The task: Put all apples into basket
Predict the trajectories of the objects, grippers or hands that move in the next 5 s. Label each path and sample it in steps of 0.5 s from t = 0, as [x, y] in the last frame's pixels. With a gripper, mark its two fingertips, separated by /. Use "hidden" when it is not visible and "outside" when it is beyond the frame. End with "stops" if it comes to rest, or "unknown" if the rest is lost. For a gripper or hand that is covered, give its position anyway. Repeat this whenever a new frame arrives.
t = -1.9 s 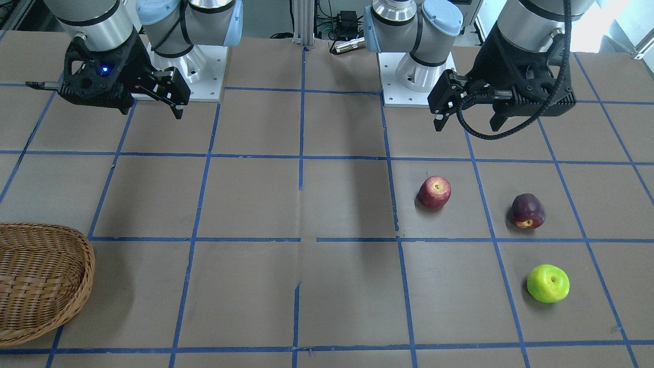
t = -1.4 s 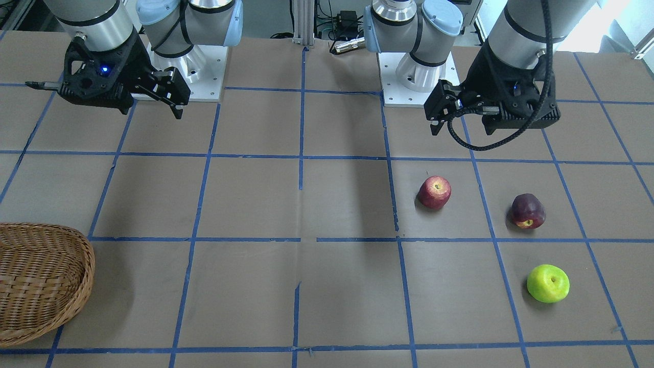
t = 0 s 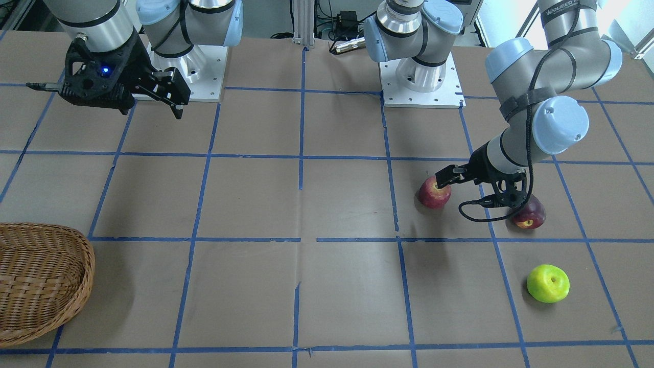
red apple: [434, 192] [434, 192] [434, 192] [406, 195] [355, 201] [319, 209] [307, 220] [296, 232] stops
robot's left gripper: [472, 181]/[439, 185] [455, 184]/[424, 187] [447, 186]/[417, 189] [443, 192]/[419, 195] [374, 197]/[348, 200] [325, 206]/[298, 207] [318, 223]/[283, 223] [381, 242]/[340, 242] [525, 224]/[480, 221] [571, 205]/[534, 200] [561, 205]/[529, 197]
robot's right gripper: [179, 116]/[130, 112] [179, 117]/[129, 113] [179, 117]/[130, 113] [178, 119]/[129, 115] [177, 122]/[128, 118] [174, 144]/[125, 140] [182, 169]/[136, 165] [193, 177]/[148, 172] [251, 196]/[210, 189] [291, 219]/[254, 209] [303, 231]/[267, 221]

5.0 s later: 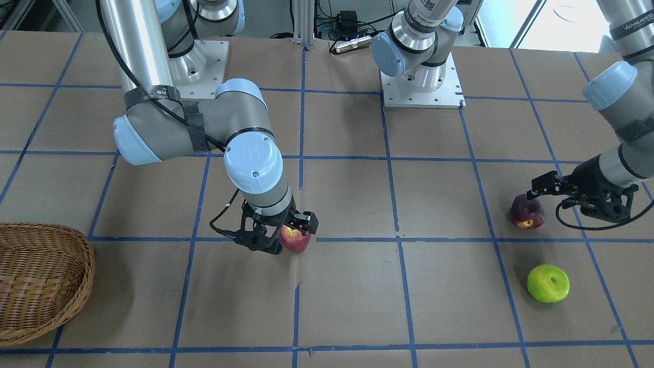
red apple: [295, 236] [296, 236] [296, 237] [296, 237] [233, 221] [193, 211] hidden hidden hidden hidden hidden
dark purple apple: [527, 212] [525, 212] [523, 213] [520, 214] [455, 226] [395, 235] [341, 240] [288, 245] [277, 244] [289, 240] [301, 236]
robot's left gripper: [560, 206]/[528, 198] [544, 212]/[513, 204] [537, 213]/[509, 207] [529, 213]/[503, 210] [487, 225]/[460, 223] [385, 225]/[356, 227] [325, 222]/[294, 225] [330, 224]/[293, 227] [418, 224]/[377, 225] [569, 240]/[526, 237] [606, 280]/[562, 275]
robot's right gripper: [303, 231]/[267, 221] [310, 235]/[274, 226] [310, 237]/[276, 227] [310, 236]/[280, 228] [285, 226]/[255, 218] [165, 204]/[129, 198] [37, 223]/outside outside outside outside outside

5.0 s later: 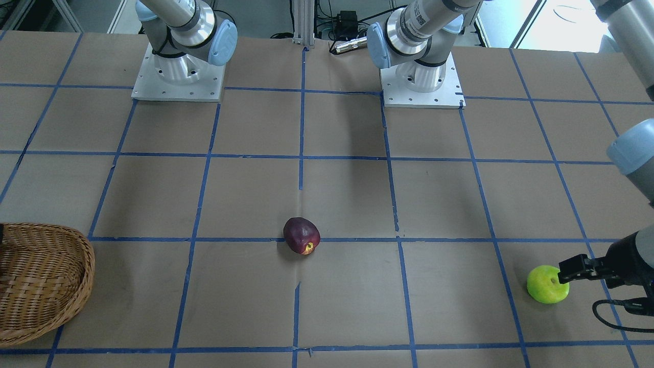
dark purple apple: [301, 236] [303, 236] [304, 235] [305, 235] [305, 235] [305, 235] [306, 238] [303, 239] [292, 238] [229, 225] [135, 237]
green apple: [548, 283] [548, 283] [548, 283] [548, 283] [549, 284] [550, 284] [551, 282] [537, 270] [506, 249] [464, 236] [399, 242]
robot's left gripper: [605, 282]/[561, 277] [595, 295]/[554, 292] [581, 295]/[542, 292] [573, 293]/[536, 289] [567, 286]/[530, 283] [568, 277]/[532, 275] [563, 273]/[529, 272] [559, 260]/[530, 261] [512, 237]/[482, 236] [478, 221]/[447, 220] [397, 235]/[365, 237]
robot's right gripper: outside [125, 217]/[74, 221] [245, 201]/[200, 215] [296, 217]/[257, 235] [317, 219]/[282, 238] [320, 222]/[288, 241] [321, 225]/[289, 243] [322, 234]/[290, 253] [315, 236]/[287, 247] [239, 212]/[205, 219] [94, 208]/[54, 208]

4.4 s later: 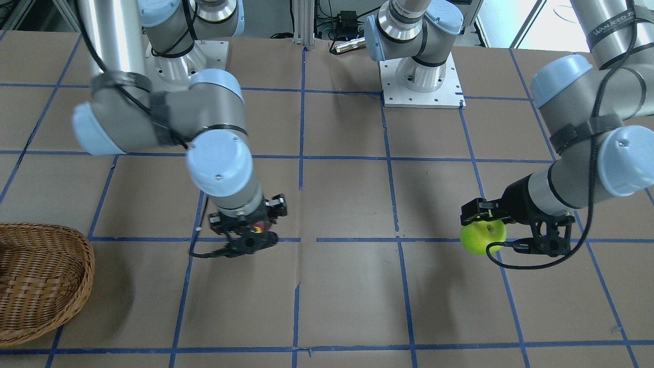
dark purple apple: [256, 222] [162, 233] [68, 245] [1, 256] [4, 265] [8, 272] [12, 267] [15, 257] stops
green apple: [482, 234] [418, 240] [353, 246] [305, 249] [298, 246] stops
robot's left gripper: [492, 223]/[462, 221] [423, 231]/[392, 231] [349, 243]/[318, 247] [316, 231]/[286, 235] [315, 231]/[283, 234] [370, 226]/[323, 228] [468, 146]/[415, 141] [499, 112]/[446, 111] [486, 124]/[436, 125] [484, 112]/[435, 114] [481, 111]/[434, 115]
robot's right gripper: [275, 221]/[243, 231] [132, 203]/[92, 205] [31, 232]/outside [11, 254]/outside [18, 270]/outside [19, 264]/outside [69, 243]/[13, 251] [173, 237]/[125, 239] [252, 240]/[210, 235] [302, 242]/[264, 235] [313, 243]/[277, 234]

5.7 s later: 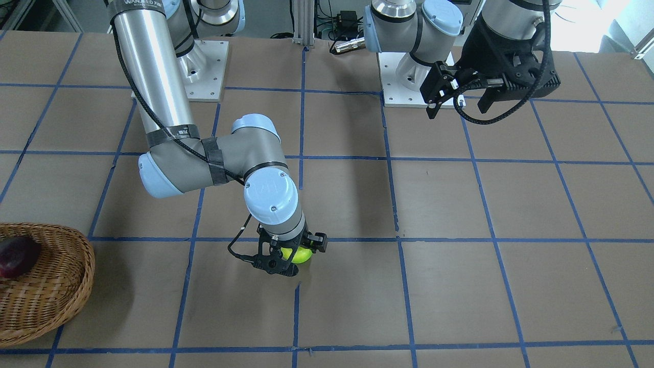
green apple: [296, 246] [209, 246] [122, 246] [56, 249] [47, 259] [40, 268] [46, 265] [51, 263] stops
robot's left gripper: [478, 110]/[431, 115] [478, 110]/[431, 114] [478, 109]/[431, 114] [480, 107]/[433, 112] [482, 106]/[435, 111] [484, 105]/[436, 109] [486, 104]/[438, 109] [489, 102]/[441, 107] [490, 98]/[442, 103] stops
robot's right gripper: [314, 249]/[281, 241] [293, 246]/[260, 238] [170, 242]/[130, 233] [68, 256]/[26, 252] [50, 268]/[9, 265] [62, 270]/[23, 267] [59, 266]/[14, 262] [72, 239]/[20, 237] [151, 187]/[100, 185] [189, 138]/[139, 136] [179, 126]/[130, 122]

